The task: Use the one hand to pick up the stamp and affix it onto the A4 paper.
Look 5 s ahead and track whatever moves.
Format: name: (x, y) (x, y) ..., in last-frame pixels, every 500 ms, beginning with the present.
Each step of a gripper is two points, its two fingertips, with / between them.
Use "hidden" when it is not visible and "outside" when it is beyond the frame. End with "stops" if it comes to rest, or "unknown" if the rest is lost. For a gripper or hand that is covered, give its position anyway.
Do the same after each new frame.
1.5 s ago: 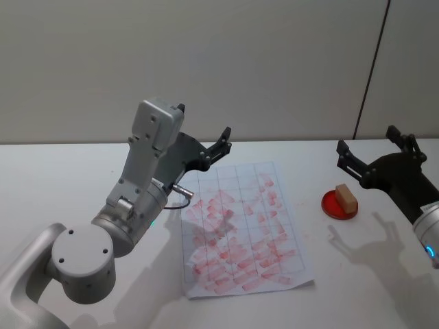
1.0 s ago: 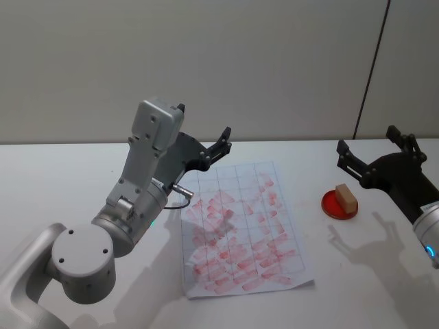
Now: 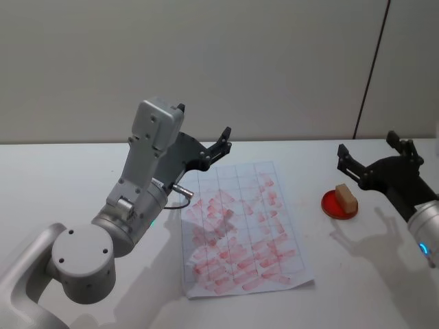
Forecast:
wooden block stamp: (346, 198) (346, 198) (346, 198) (346, 198) (345, 198) (340, 198) (343, 193) (341, 195) (337, 200) (336, 200) (335, 181)
robot's right gripper: (337, 152)/(383, 139) (326, 169)/(369, 158) (315, 186)/(356, 174) (315, 197)/(353, 184) (321, 200)/(343, 192) (329, 197)/(338, 194) (332, 189)/(341, 186) (328, 193)/(337, 190) (325, 199)/(334, 197) (325, 200)/(334, 198) (323, 175)/(332, 172)

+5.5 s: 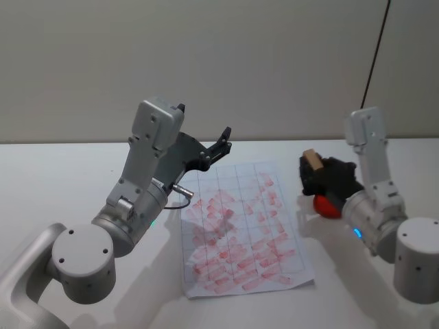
wooden block stamp: (314, 165) (285, 189) (274, 206) (271, 212) (270, 213) (273, 205) (288, 171) (308, 144) (341, 153) (344, 172) (341, 180)
robot's right gripper: (299, 162)/(308, 159) (272, 188)/(281, 184) (262, 205)/(270, 201) (260, 212)/(268, 208) (258, 218)/(266, 213) (259, 213)/(267, 209) (262, 174)/(270, 170) (297, 136)/(306, 133) (330, 149)/(340, 146) (331, 172)/(340, 170) (324, 187)/(338, 183)

